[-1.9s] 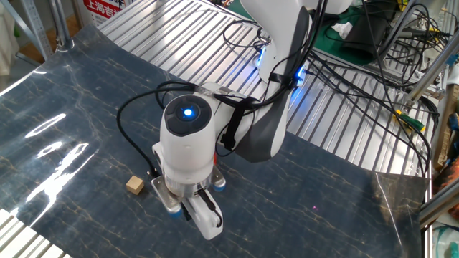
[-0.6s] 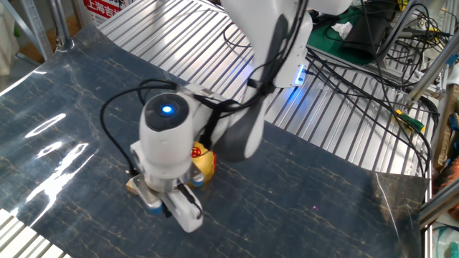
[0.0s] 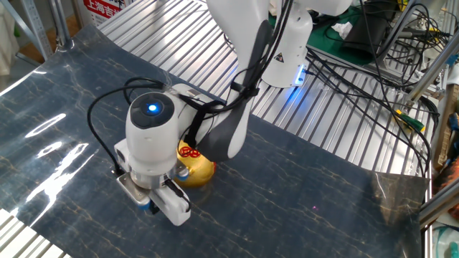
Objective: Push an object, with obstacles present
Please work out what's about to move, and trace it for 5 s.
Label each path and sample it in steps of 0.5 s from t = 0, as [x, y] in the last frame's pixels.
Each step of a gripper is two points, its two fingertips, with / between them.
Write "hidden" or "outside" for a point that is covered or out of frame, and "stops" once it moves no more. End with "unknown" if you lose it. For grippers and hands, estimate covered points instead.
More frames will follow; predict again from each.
gripper: [154, 210]/[154, 210] [145, 206]/[145, 206] [138, 200]/[138, 200] [135, 197]/[135, 197] [136, 197]/[136, 197] [136, 197]/[136, 197] [136, 197]/[136, 197] [136, 197]/[136, 197] [132, 197]/[132, 197] [133, 189]/[133, 189] [135, 179]/[135, 179]

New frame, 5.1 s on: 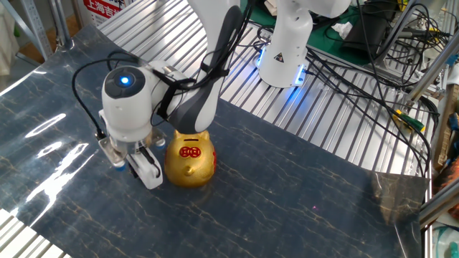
small wooden cube: hidden hidden hidden [146, 171] [146, 171] hidden hidden hidden hidden [146, 152] [146, 152]
gripper: [136, 174]/[136, 174] [136, 178]/[136, 178] [138, 182]/[138, 182] [141, 185]/[141, 185] [145, 187]/[145, 187] [146, 184]/[146, 184] [143, 165]/[143, 165] [139, 161]/[139, 161] [129, 154]/[129, 154] [119, 147]/[119, 147] [116, 147]/[116, 147]

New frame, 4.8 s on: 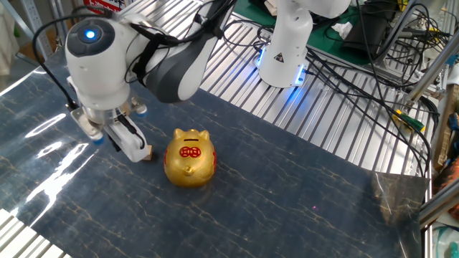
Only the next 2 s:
gripper: [119, 148]/[119, 148] [115, 148]/[115, 148] [115, 149]/[115, 149] [129, 153]/[129, 153] [153, 154]/[153, 154]

